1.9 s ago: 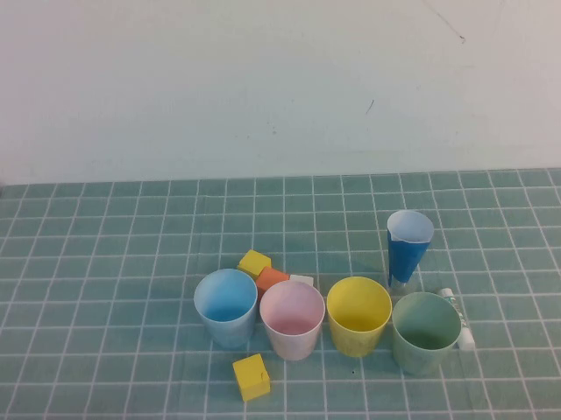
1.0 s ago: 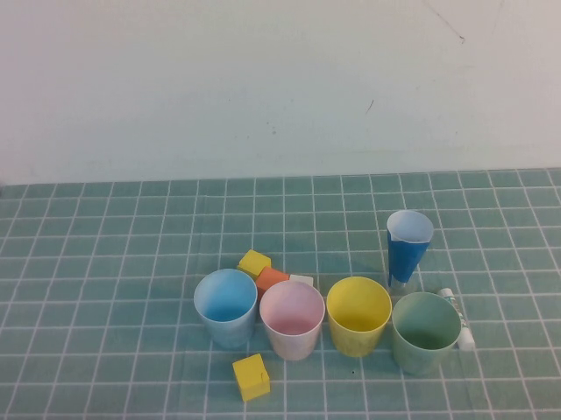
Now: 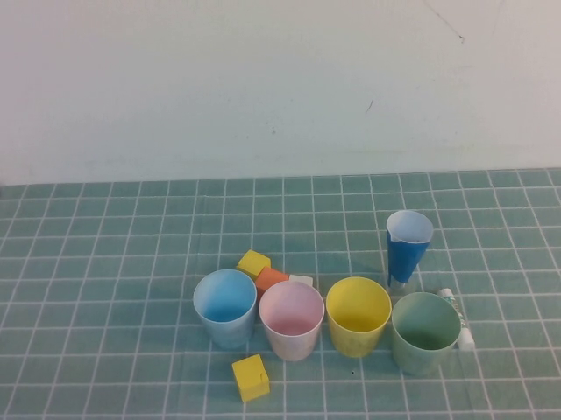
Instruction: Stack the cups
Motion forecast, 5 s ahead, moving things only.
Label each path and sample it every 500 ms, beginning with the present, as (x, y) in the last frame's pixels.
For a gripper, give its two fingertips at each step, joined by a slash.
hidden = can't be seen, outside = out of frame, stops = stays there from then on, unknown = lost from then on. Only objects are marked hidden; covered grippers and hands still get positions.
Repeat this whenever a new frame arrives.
light blue cup: (226, 308) (226, 308) (226, 308) (226, 308) (227, 310) (239, 255) (258, 275) (276, 294) (291, 310) stops
robot's left gripper: outside (65, 363)/(66, 363) (134, 285)/(134, 285) (185, 280)/(217, 289) (211, 310)/(216, 311) (222, 256)/(223, 256) (269, 272)/(270, 272) (253, 266)/(272, 274) (216, 238)/(217, 239) (186, 305)/(186, 306) (185, 304)/(185, 304)
robot's right gripper: outside outside outside outside outside outside outside outside outside (531, 277)/(531, 277) (455, 293)/(465, 284)

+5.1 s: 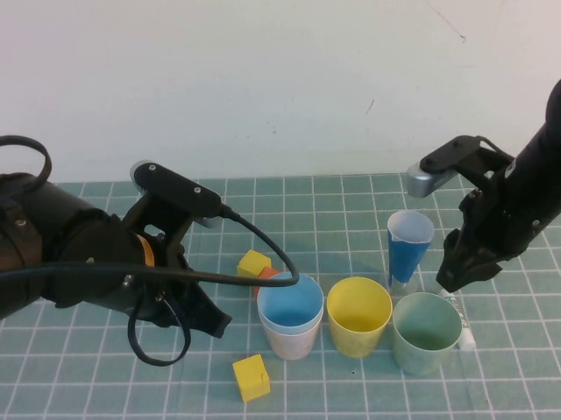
green cup: (426, 333) (426, 333) (421, 311) (393, 246) (376, 279) (365, 281) (356, 282) (364, 304) (357, 313) (357, 299) (357, 231)
yellow cup: (359, 316) (359, 316) (359, 316) (360, 316) (364, 315) (360, 315) (358, 315) (359, 319) (356, 321) (355, 309) (351, 242)
robot's right gripper: (445, 285)/(459, 273) (431, 313)/(445, 300) (444, 300)/(445, 299) (394, 227)/(395, 226) (385, 259)/(393, 249) (384, 263)/(393, 253) (367, 251)/(368, 250) (371, 266)/(382, 253) (375, 288)/(390, 273) (371, 304)/(379, 297) (385, 216)/(386, 214)

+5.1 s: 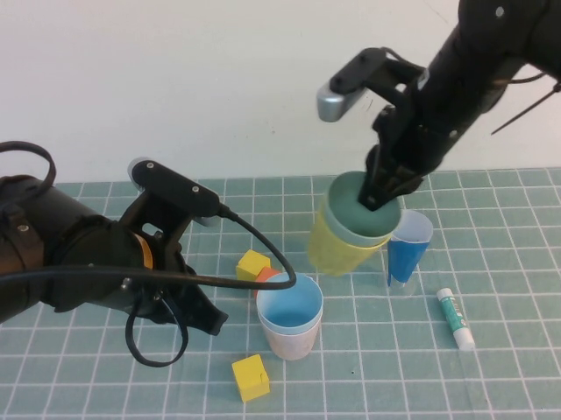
green cup: (357, 217) (312, 278) (293, 294) stops
yellow cup: (351, 229) (308, 288) (292, 303) stops
robot's left gripper: (183, 295)/(183, 295) (183, 294)/(183, 294) (190, 298)/(190, 298) (147, 315)/(148, 315) (36, 372)/(36, 372) outside outside stops
robot's right gripper: (366, 204)/(368, 202) (316, 255)/(318, 251) (314, 227)/(316, 224) (367, 106)/(367, 105) (438, 228)/(438, 228) (538, 344)/(538, 344) (536, 366)/(536, 365) (552, 323)/(552, 323) outside outside outside

